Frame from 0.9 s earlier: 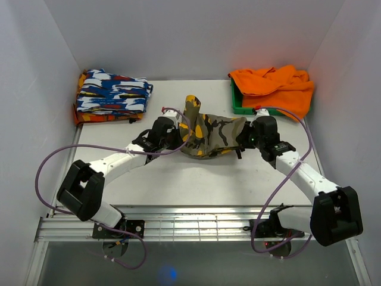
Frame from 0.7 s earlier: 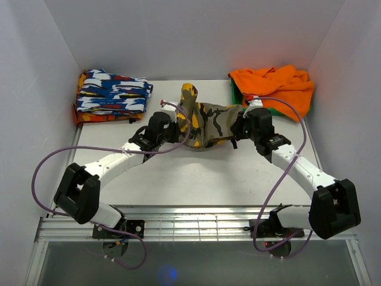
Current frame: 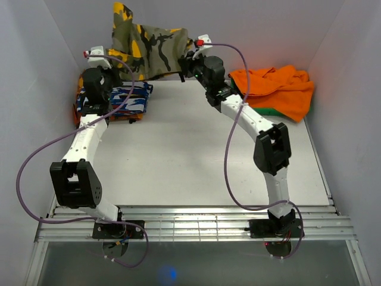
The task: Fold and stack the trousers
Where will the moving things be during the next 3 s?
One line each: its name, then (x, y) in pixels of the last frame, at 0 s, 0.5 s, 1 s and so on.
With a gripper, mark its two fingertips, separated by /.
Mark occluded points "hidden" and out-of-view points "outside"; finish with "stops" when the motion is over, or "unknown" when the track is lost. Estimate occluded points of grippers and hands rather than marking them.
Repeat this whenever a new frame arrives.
camouflage trousers: (148, 49) (110, 65) (113, 85) (113, 88) stops
robot's left gripper: (114, 68)/(116, 68) (70, 76)/(71, 75) (80, 100)/(81, 100) (64, 102)/(78, 94) (45, 92)/(64, 84) (106, 96)/(124, 99) (147, 137)/(162, 140)
robot's right gripper: (180, 59)/(181, 59) (138, 85)/(139, 84) (141, 98)/(143, 97) (146, 94)/(162, 88) (180, 61)/(198, 53) (244, 92)/(264, 84) (254, 151)/(271, 146)

